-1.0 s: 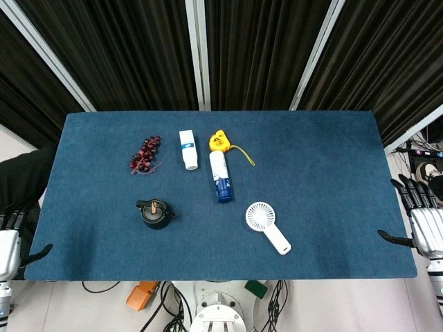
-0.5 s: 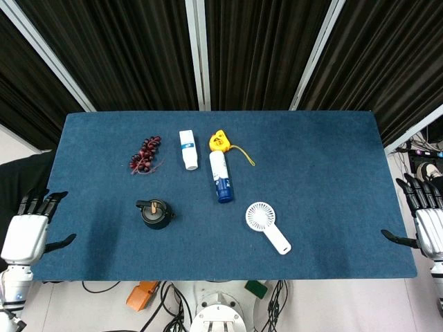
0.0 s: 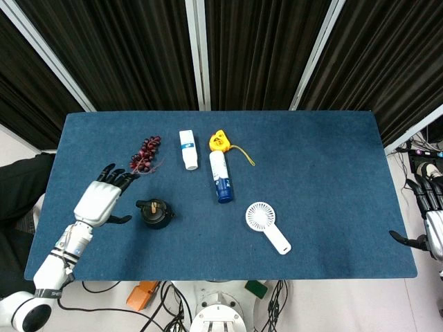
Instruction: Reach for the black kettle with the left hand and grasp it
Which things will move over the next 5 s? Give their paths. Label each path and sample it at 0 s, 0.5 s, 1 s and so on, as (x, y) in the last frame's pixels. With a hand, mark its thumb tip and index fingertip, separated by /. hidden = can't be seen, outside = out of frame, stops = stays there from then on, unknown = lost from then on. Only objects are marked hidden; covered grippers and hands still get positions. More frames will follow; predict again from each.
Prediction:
black kettle: (156, 214) (156, 214) (156, 214) (156, 214) (156, 215) (157, 216) (151, 211) (146, 209) (141, 207) (137, 201) (134, 197)
left robot hand: (132, 217)/(139, 176) (155, 222)/(161, 193) (164, 222)/(164, 205) (161, 225)/(164, 211) (162, 232)/(166, 216) (179, 218)/(163, 214) (172, 212)/(156, 210) (165, 209)/(152, 207) (158, 208)/(147, 205) (152, 203)/(142, 200) (150, 199)/(140, 196)

